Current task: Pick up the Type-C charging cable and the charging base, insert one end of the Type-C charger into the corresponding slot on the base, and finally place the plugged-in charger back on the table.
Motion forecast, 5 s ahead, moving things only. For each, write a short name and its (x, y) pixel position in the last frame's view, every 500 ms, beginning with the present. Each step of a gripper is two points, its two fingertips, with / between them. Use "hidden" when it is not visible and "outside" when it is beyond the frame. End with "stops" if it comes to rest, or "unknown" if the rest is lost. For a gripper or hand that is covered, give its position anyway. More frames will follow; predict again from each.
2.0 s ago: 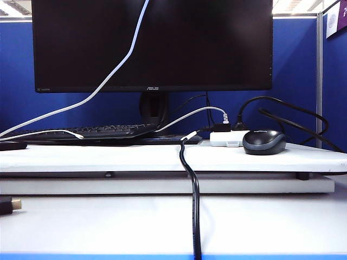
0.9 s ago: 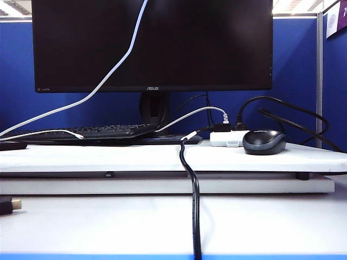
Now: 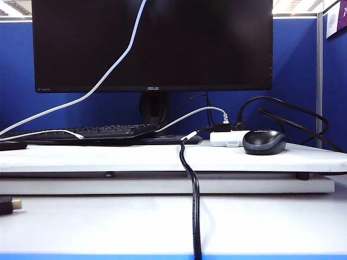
white Type-C cable: (96, 87) (95, 85) (95, 85) (96, 86) (95, 86) (96, 86) (97, 88) (97, 89) (99, 88) (103, 88) (118, 91)

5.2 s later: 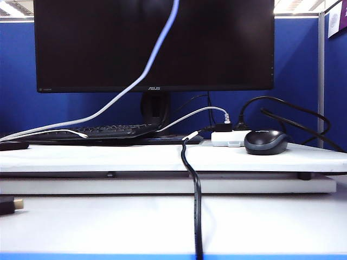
white charging base: hidden (163, 11) (147, 85) (146, 137) (148, 144) stops
white Type-C cable: (124, 93) (156, 137) (145, 148) (131, 146) stops
robot's right gripper: outside outside (114, 102)/(135, 111) (132, 149)/(152, 149) (123, 79)/(156, 85) outside outside (343, 51)/(346, 51) outside outside outside

